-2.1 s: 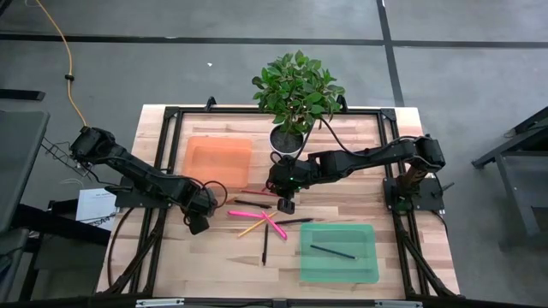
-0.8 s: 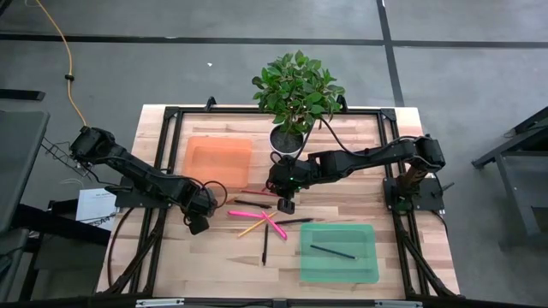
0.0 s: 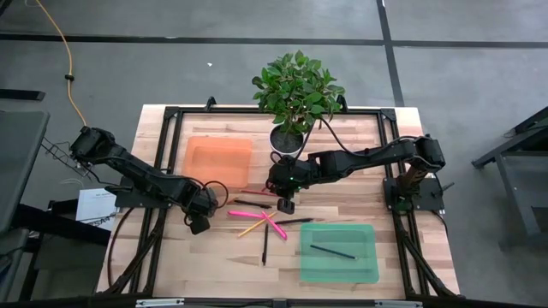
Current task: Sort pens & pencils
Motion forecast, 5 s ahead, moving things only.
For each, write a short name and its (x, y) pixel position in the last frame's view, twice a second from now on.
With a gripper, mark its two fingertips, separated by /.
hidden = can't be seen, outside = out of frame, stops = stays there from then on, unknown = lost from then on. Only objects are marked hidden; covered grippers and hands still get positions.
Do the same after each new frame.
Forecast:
orange pencil: (218, 205) (220, 205) (225, 200) (233, 190) (241, 178) (249, 169) (254, 166) (259, 165) (261, 165) stops
robot's left gripper: (199, 214)/(199, 215) (200, 213)/(200, 214) (203, 206)/(203, 207) (210, 201)/(210, 202) (231, 181)/(231, 182) (245, 173)/(245, 174) (251, 168)/(251, 169) (260, 172)/(260, 173) stops
robot's right gripper: (270, 192)/(271, 189) (270, 192)/(271, 189) (270, 192)/(270, 189) (271, 179)/(272, 175) (285, 160)/(286, 156) (281, 161)/(281, 157) (277, 156)/(277, 152) (273, 159)/(273, 155) (272, 161)/(272, 157) (268, 164)/(268, 160) (269, 168)/(268, 161)

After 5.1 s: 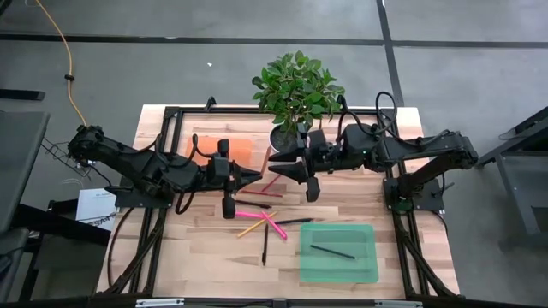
orange pencil: (264, 168) (264, 168) (264, 168) (264, 166) (264, 164) (265, 164) (271, 178) (289, 207) (306, 231) (319, 249) (325, 249)
robot's left gripper: (263, 175)/(263, 175) (263, 175)/(263, 176) (263, 175)/(263, 176) (263, 175)/(263, 176) (262, 176)/(263, 177) (259, 178)/(259, 183) (250, 185)/(250, 189) (246, 191)/(246, 194) (246, 192)/(246, 195) (245, 194)/(245, 198) (245, 197)/(244, 200)
robot's right gripper: (269, 168)/(268, 160) (267, 167)/(266, 159) (264, 165)/(263, 157) (263, 163)/(263, 160) (263, 161)/(263, 161) (264, 160)/(264, 160) (269, 180)/(269, 180) (288, 212)/(288, 211) (303, 240)/(303, 239) (322, 253)/(322, 253) (335, 259)/(335, 259)

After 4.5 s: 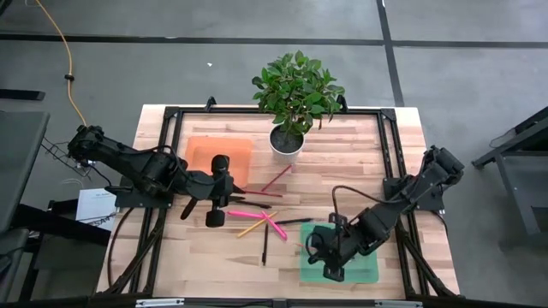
orange pencil: (319, 249) (325, 249) (332, 250) (335, 245) (332, 233) stops
robot's left gripper: (245, 194)/(245, 198) (245, 197)/(244, 200) (242, 197)/(241, 200) (241, 197)/(241, 200) (238, 204)/(238, 207) (237, 215)/(236, 219) (242, 224)/(242, 227) (244, 215)/(243, 217) (241, 207)/(240, 214) (241, 213)/(240, 218) (241, 215)/(238, 221)
robot's right gripper: (322, 253)/(322, 253) (335, 259)/(335, 259) (331, 246)/(331, 245) (331, 248)/(332, 245) (321, 248)/(322, 244) (294, 229)/(295, 225) (280, 214)/(281, 211) (280, 217)/(281, 213) (280, 213)/(280, 209) (280, 210)/(280, 206) (282, 201)/(283, 197)

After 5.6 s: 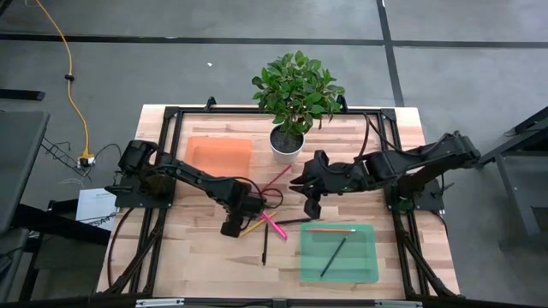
pink pen: (247, 214) (247, 214) (247, 214) (249, 215) (252, 216) (251, 210) (246, 191) (241, 172) (230, 153) (220, 151) (224, 162)
robot's left gripper: (242, 211)/(240, 219) (242, 209)/(240, 217) (241, 209)/(239, 217) (240, 211)/(238, 218) (239, 214)/(239, 215) (243, 212)/(243, 214) (240, 202)/(239, 203) (234, 173)/(234, 175) (224, 154)/(224, 156) (217, 150)/(218, 152) (217, 150)/(217, 155)

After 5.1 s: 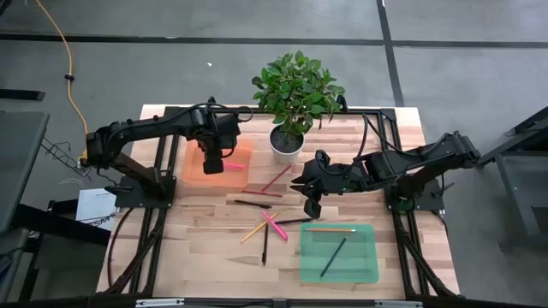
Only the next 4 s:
robot's left gripper: (217, 151)/(217, 155) (235, 165)/(235, 169) (253, 195)/(250, 198) (249, 200)/(247, 204) (250, 199)/(249, 202) (254, 198)/(253, 200) (253, 199)/(251, 204) (253, 200)/(251, 205) (248, 201)/(247, 206)

